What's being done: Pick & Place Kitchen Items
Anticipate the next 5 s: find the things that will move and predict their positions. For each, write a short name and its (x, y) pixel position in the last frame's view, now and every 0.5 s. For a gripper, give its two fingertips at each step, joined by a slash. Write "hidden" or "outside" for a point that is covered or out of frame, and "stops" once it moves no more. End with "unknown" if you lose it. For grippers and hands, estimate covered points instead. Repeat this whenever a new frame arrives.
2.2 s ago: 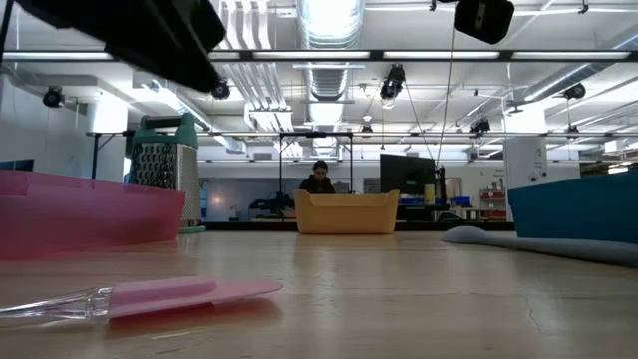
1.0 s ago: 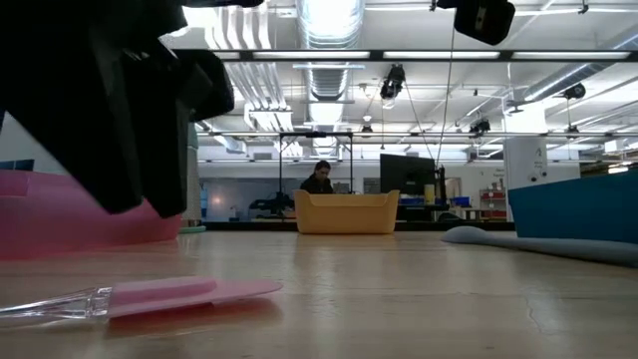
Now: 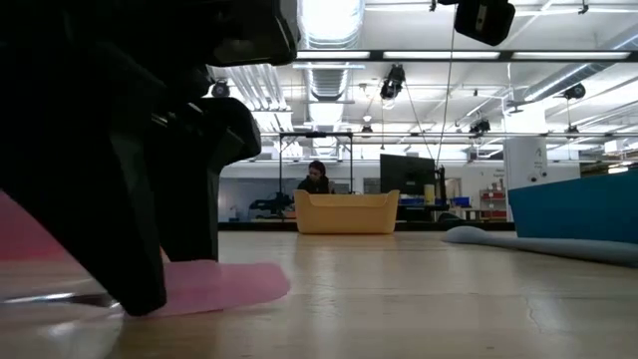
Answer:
pink spatula with clear handle: (145, 293) (185, 168) (226, 43) (265, 28) (292, 36) (302, 27) (307, 29) (316, 36) (346, 42) (354, 117) (343, 170)
robot's left gripper: (178, 357)/outside (144, 256)/(133, 257) (282, 13)/(281, 12) outside outside outside outside outside (294, 45)/(303, 44) (286, 40)/(294, 35) (286, 41)/(294, 36)
robot's right gripper: outside/(441, 0) outside outside/(449, 8) (419, 55)/(418, 57) (399, 49)/(399, 50) (375, 33)/(375, 43) (317, 58)/(324, 65) (298, 62)/(299, 63) (344, 74)/(344, 74) (363, 138)/(363, 137) (359, 186)/(359, 185)

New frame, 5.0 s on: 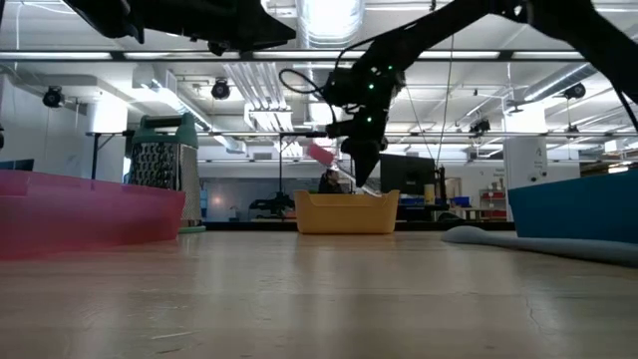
pink spatula with clear handle: (343, 170) (344, 197) hidden hidden hidden hidden hidden hidden hidden hidden hidden
robot's right gripper: (359, 186)/(359, 185) (359, 214)/(359, 213) (360, 228)/(360, 227) (353, 216)/(355, 214) (350, 153)/(355, 156) (389, 58)/(393, 67) (447, 76)/(448, 82) (501, 133)/(503, 137) (561, 208)/(558, 202) (622, 246)/(609, 239) (613, 256)/(588, 243)

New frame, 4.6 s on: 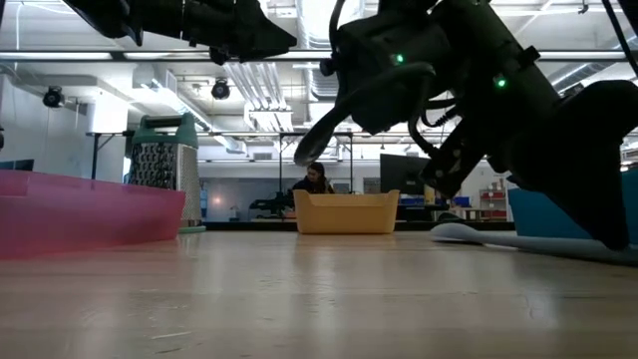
robot's right gripper: (625, 248)/(610, 239) (609, 258)/(584, 245) (582, 258)/(574, 248) (515, 212)/(514, 213) (493, 139)/(490, 147) (440, 137)/(441, 140) (505, 149)/(507, 149) (602, 206)/(590, 191) (633, 250)/(615, 234) outside (636, 280)/(626, 269)

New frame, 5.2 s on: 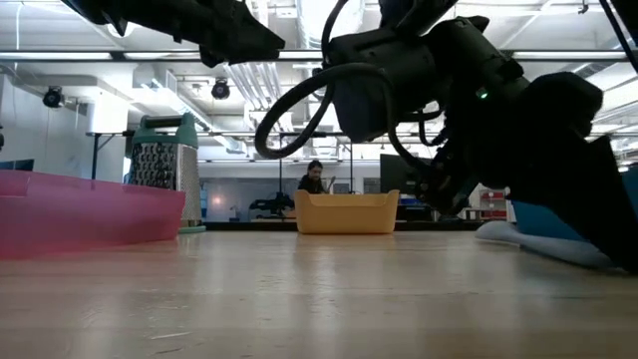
gray serving spoon: (546, 245) (518, 244) (495, 243) (477, 241) (477, 241) (479, 241) (485, 243) stops
robot's right gripper: (618, 275)/(613, 266) (581, 258)/(579, 253) (498, 243)/(503, 249) (453, 182)/(439, 186) (489, 214)/(465, 213) (477, 240)/(457, 238) (508, 257)/(476, 255) (500, 262)/(475, 260) (452, 238)/(451, 238) (456, 161)/(455, 161) (457, 197)/(454, 197)

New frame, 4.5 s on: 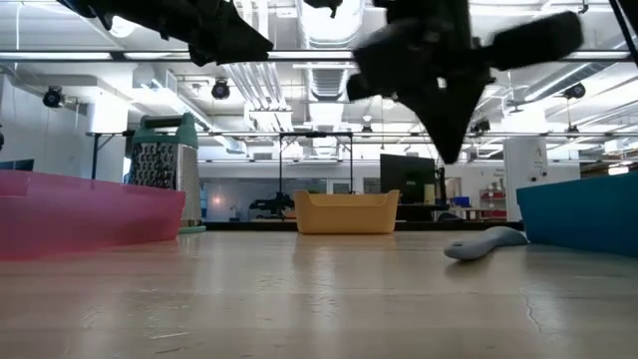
gray serving spoon: (484, 242) (484, 242) (484, 242) (488, 244) (479, 237) (472, 243) (470, 246) (471, 247) (466, 243) (451, 236) (446, 239)
robot's right gripper: (456, 161)/(455, 161) (457, 197)/(454, 197) (475, 212)/(433, 208) (497, 268)/(456, 260) (478, 254)/(460, 251) (407, 166)/(407, 166) (441, 189)/(428, 188) (464, 257)/(417, 247) (437, 282)/(420, 277) (373, 217)/(373, 217) (411, 195)/(398, 193)

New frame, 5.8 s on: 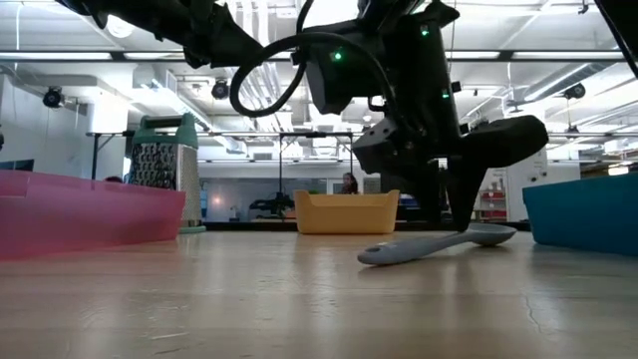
gray serving spoon: (438, 243) (438, 243) (436, 244) (443, 237) (407, 186) (371, 135) (357, 106) (376, 112) (373, 112) (360, 112) (358, 112)
robot's left gripper: (262, 63)/(266, 55) (262, 63)/(266, 55) (261, 63)/(266, 56) (261, 63)/(265, 56) (247, 40)/(250, 30) (218, 55)/(217, 44) (231, 83)/(227, 73) (262, 109)/(255, 103) (277, 110)/(271, 104) (293, 106)/(289, 100) (298, 106)/(295, 102)
robot's right gripper: (473, 241)/(447, 237) (467, 232)/(452, 230) (476, 251)/(449, 247) (467, 265)/(461, 264) (417, 218)/(413, 216) (356, 153)/(352, 152) (371, 117)/(369, 115) (387, 124)/(385, 122) (380, 121)/(379, 119) (365, 124)/(364, 121) (360, 122)/(359, 120)

